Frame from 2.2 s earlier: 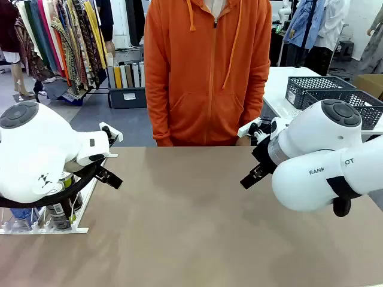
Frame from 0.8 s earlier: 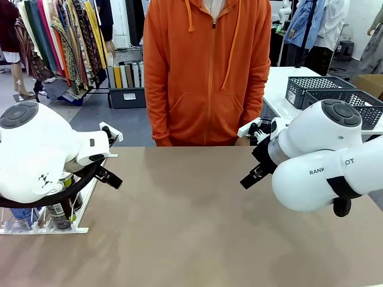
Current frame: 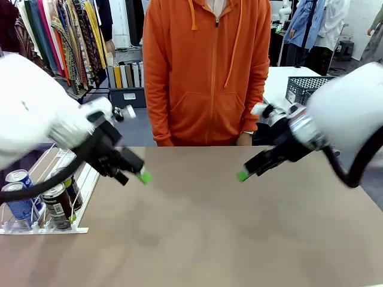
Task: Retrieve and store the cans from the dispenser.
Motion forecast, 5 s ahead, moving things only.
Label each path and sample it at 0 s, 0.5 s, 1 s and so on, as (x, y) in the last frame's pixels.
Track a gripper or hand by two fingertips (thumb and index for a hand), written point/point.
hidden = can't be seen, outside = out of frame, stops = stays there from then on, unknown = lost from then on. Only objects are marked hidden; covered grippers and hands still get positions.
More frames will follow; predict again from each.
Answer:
dark gray plastic basket: (343, 109) (343, 109) (343, 109) (341, 110) (336, 123) (329, 145) (315, 174) (318, 183) stops
hand on the left: outside (249, 143)/(247, 152) (295, 121)/(296, 128) (329, 106)/(335, 112) (314, 114)/(320, 122) (286, 127)/(289, 138) (270, 138)/(270, 157) (272, 143)/(271, 162) (227, 141)/(227, 152) (188, 141)/(188, 148) (174, 146)/(172, 153)
hand on the right: (238, 146)/(242, 153) (257, 137)/(258, 144) (288, 106)/(291, 108) (303, 92)/(309, 90) (305, 100)/(314, 100) (309, 112)/(321, 112) (313, 140)/(327, 139) (318, 148)/(333, 147) (293, 138)/(301, 141) (266, 135)/(271, 141) (251, 141)/(256, 148)
robot's left gripper: (146, 178)/(127, 180) (17, 96)/(13, 123) outside outside outside (54, 147)/(23, 149) (59, 153)/(28, 154) (66, 169)/(35, 169) (63, 184)/(30, 186) (68, 196)/(37, 199) (72, 198)/(42, 201)
robot's right gripper: (259, 174)/(242, 176) (367, 132)/(374, 105) outside outside stops

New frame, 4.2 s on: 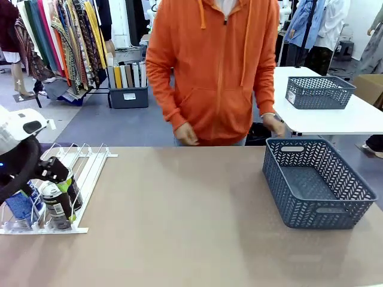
black and lime Pepsi can: (58, 205) (58, 205) (58, 205) (59, 205) (56, 202) (38, 192) (25, 186) (33, 186) (98, 190) (176, 194) (186, 196)
black and lime Pepsi can: (67, 189) (67, 189) (67, 189) (67, 188) (67, 189) (62, 199) (59, 204) stops
hand on the left: (197, 139)/(197, 145) (183, 143)/(181, 150) (169, 148)/(166, 155) (163, 151)/(158, 158) (167, 151)/(163, 158) outside outside outside (186, 152)/(181, 159) outside outside
hand on the right: (276, 132)/(281, 138) (260, 138)/(265, 144) (245, 143)/(249, 150) (237, 147)/(241, 154) (241, 147)/(246, 154) (248, 147)/(253, 154) (252, 148)/(257, 154) (252, 147)/(257, 154) (251, 147)/(255, 153) stops
robot's left gripper: (64, 188)/(31, 191) (70, 197)/(39, 200) (73, 199)/(43, 201) (68, 195)/(47, 196) (68, 196)/(48, 196) (54, 179)/(31, 180) (23, 167)/outside (26, 170)/outside (117, 180)/(93, 180) (191, 186)/(171, 182) (197, 193)/(179, 187)

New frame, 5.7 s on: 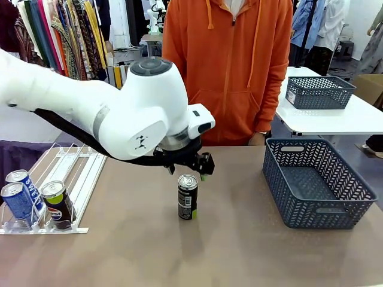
black and lime Pepsi can: (188, 197) (188, 197) (188, 197) (220, 176) (251, 159) (276, 160) (300, 162) (309, 163) stops
hand on the left: outside outside (211, 142)/(206, 149) (234, 139)/(228, 148) (251, 137)/(244, 146) (242, 132)/(235, 140) (232, 128)/(227, 133) (184, 145)/(180, 152) outside outside outside
hand on the right: (249, 146)/(254, 152) (249, 146)/(254, 152) (250, 146)/(254, 152) (252, 145)/(256, 151) (253, 144)/(257, 150) (251, 145)/(256, 151) (250, 146)/(254, 152) (239, 146)/(244, 153) (231, 147)/(236, 154) stops
robot's left gripper: (203, 177)/(175, 171) (165, 156)/(131, 160) outside outside outside outside outside (38, 181)/(3, 182) (45, 181)/(11, 183) (71, 186)/(40, 189) (74, 198)/(44, 199)

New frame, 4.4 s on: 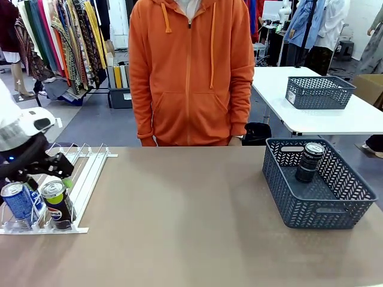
black and lime Pepsi can: (59, 204) (59, 204) (59, 204) (59, 204) (46, 187) (20, 163) (18, 165) (65, 154) (162, 164) (189, 170) (190, 179)
hand on the right: (229, 148)/(233, 155) (230, 148)/(235, 155) (232, 147)/(237, 155) (234, 147)/(239, 154) (250, 149)/(255, 156) outside outside (253, 152)/(257, 158) stops
robot's left gripper: (67, 186)/(35, 188) (75, 196)/(44, 198) (74, 200)/(43, 201) (70, 202)/(50, 203) (66, 195)/(45, 196) (29, 155)/(3, 156) (26, 155)/outside (68, 152)/(44, 152) (189, 165)/(171, 159) (199, 172)/(184, 165) (199, 180)/(185, 173)

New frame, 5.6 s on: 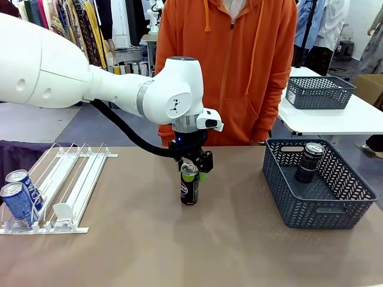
dark gray plastic basket: (318, 183) (318, 183) (318, 183) (318, 183) (318, 183) (318, 183) (318, 183) (318, 183) (318, 183) (318, 183) (323, 173)
black and lime Pepsi can: (309, 163) (309, 163) (309, 163) (309, 163) (309, 163) (309, 163) (309, 163) (309, 163) (309, 163) (309, 163) (315, 155)
black and lime Pepsi can: (190, 184) (190, 184) (200, 179) (280, 167) (301, 176) (301, 176) (301, 176) (301, 176) (301, 176) (301, 176) (305, 165)
hand on the left: outside (196, 136)/(194, 145) (207, 164)/(197, 181) (289, 149)/(285, 162) (286, 144)/(284, 154) outside outside outside outside (238, 138)/(236, 150) (286, 141)/(284, 158)
hand on the right: (251, 152)/(256, 159) (250, 152)/(255, 158) (249, 148)/(254, 155) outside outside outside outside (236, 147)/(242, 153) (258, 140)/(266, 144) (303, 142)/(313, 141) (328, 146)/(338, 143)
robot's left gripper: (202, 179)/(183, 169) (185, 129)/(158, 125) (41, 98)/(32, 120) outside outside outside outside (2, 173)/outside (4, 175)/outside (16, 189)/outside (26, 191)/outside

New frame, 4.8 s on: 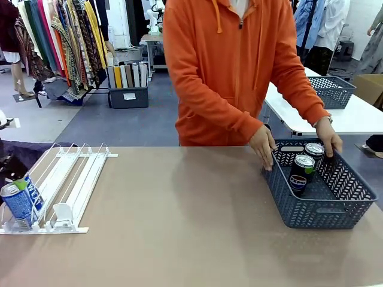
dark gray plastic basket: (318, 183) (330, 157) (341, 131) (344, 114) (344, 110) stops
black and lime Pepsi can: (309, 163) (323, 144) (337, 125) (342, 113) (344, 110) stops
black and lime Pepsi can: (301, 176) (311, 149) (320, 122) (323, 108) (324, 105) stops
blue Pocari Sweat can: (20, 205) (20, 205) (20, 205) (20, 205) (19, 203) hidden hidden hidden (70, 160) (184, 187) (202, 194)
blue Pocari Sweat can: (25, 191) (25, 191) (25, 191) (25, 191) (25, 191) (19, 201) (16, 207) stops
hand on the left: (275, 147)/(272, 166) (302, 133)/(302, 147) (330, 119)/(332, 128) (343, 110)/(346, 116) (348, 108)/(351, 114) (306, 119)/(306, 126) outside outside outside outside outside
hand on the right: (330, 155)/(340, 152) (325, 132)/(334, 129) (320, 108)/(328, 106) (316, 96)/(322, 94) (316, 94)/(321, 91) (288, 108)/(293, 109) (253, 133)/(259, 138) (236, 145)/(241, 152) (233, 146)/(239, 152) (236, 143)/(241, 149) (238, 139)/(243, 145)
robot's left gripper: (23, 188)/outside (30, 195)/outside (31, 197)/(1, 197) (27, 198)/(8, 198) (26, 197)/(7, 197) outside outside outside (56, 132)/(37, 132) (200, 188)/(186, 178) (208, 193)/(197, 182)

